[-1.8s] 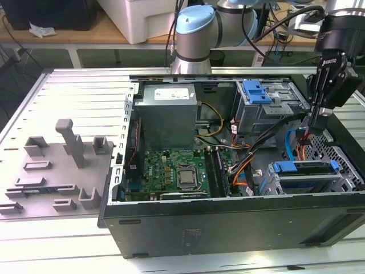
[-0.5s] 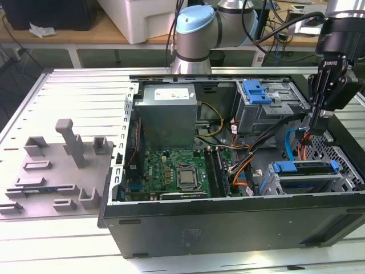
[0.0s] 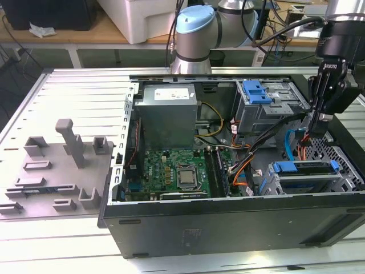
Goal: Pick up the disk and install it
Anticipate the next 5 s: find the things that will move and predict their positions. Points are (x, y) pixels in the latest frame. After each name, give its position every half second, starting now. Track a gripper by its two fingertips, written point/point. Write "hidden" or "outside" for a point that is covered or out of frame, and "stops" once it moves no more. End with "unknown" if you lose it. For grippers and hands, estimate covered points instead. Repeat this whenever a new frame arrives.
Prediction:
black SATA power connector: (314, 136) (314, 139) (314, 141) (312, 145) (311, 147) (311, 148) (312, 150) stops
gripper: (317, 131)/(319, 132) (317, 134)/(318, 135) (317, 137)/(318, 138) (315, 141)/(317, 143) (314, 143)/(315, 145) (315, 144)/(316, 146) stops

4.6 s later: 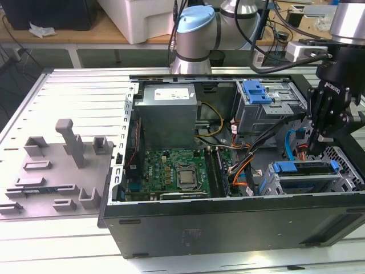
black SATA power connector: (312, 151) (312, 151) (312, 151) (312, 151) (312, 152) (315, 153) (317, 155) stops
gripper: (315, 148)/(317, 150) (314, 147)/(316, 149) (314, 146)/(316, 148) (315, 147)/(316, 149) (316, 148)/(318, 150) (319, 148)/(321, 151) (322, 151)/(324, 154) stops

